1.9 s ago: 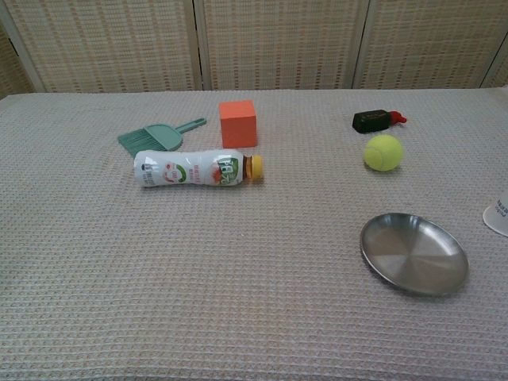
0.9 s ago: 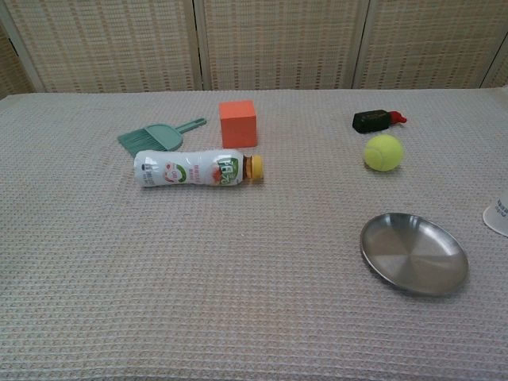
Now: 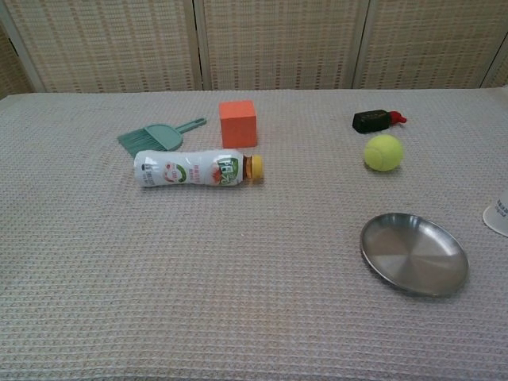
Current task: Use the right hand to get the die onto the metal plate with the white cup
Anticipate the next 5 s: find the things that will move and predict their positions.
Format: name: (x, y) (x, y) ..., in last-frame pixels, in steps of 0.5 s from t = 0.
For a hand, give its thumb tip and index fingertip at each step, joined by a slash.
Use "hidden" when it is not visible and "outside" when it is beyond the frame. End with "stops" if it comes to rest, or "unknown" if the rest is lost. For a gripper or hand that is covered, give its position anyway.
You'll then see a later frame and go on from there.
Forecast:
small white die: hidden hidden hidden hidden hidden hidden hidden hidden (482, 233) (414, 252) (384, 245)
right robot hand: outside outside outside outside outside outside outside outside (486, 241)/(476, 225) (434, 250)/(410, 221) (453, 220)/(412, 167)

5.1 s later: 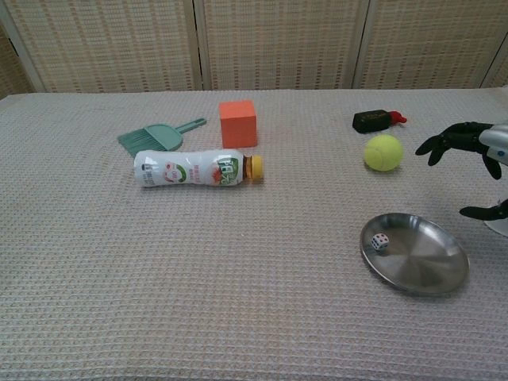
white paper cup: (502, 214) (502, 214) (502, 213) (502, 208) (479, 195) (421, 192) (399, 219) (395, 221) (395, 221) (410, 244) (424, 224)
right robot hand: (460, 212)/(417, 153) (506, 200)/(475, 150) (506, 205)/(497, 168) (506, 205)/(504, 183) (485, 198)/(477, 171) (426, 199)/(405, 171) (403, 227)/(381, 201) (398, 230)/(375, 206) (396, 232)/(372, 211) (414, 256)/(386, 234) (427, 237)/(400, 216)

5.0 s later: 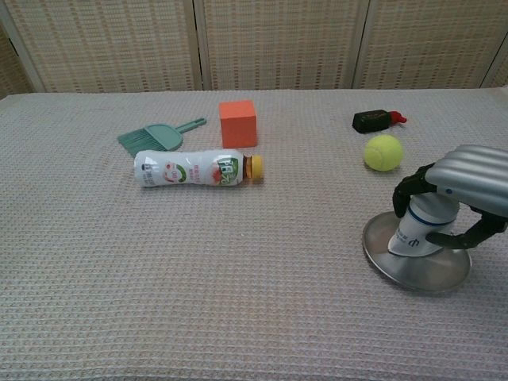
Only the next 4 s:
white paper cup: (424, 224) (411, 240) (426, 219) (418, 233) (427, 222) (430, 211) (465, 178) (502, 192) (500, 201)
round metal plate: (417, 251) (412, 259) (426, 246) (418, 256) (427, 249) (422, 256) stops
right robot hand: (427, 237)/(400, 216) (414, 251)/(387, 229) (428, 232)/(403, 211) (421, 244)/(395, 222) (429, 235)/(403, 214) (431, 224)/(406, 202) (466, 189)/(447, 165) (506, 194)/(504, 170) (506, 203)/(502, 179)

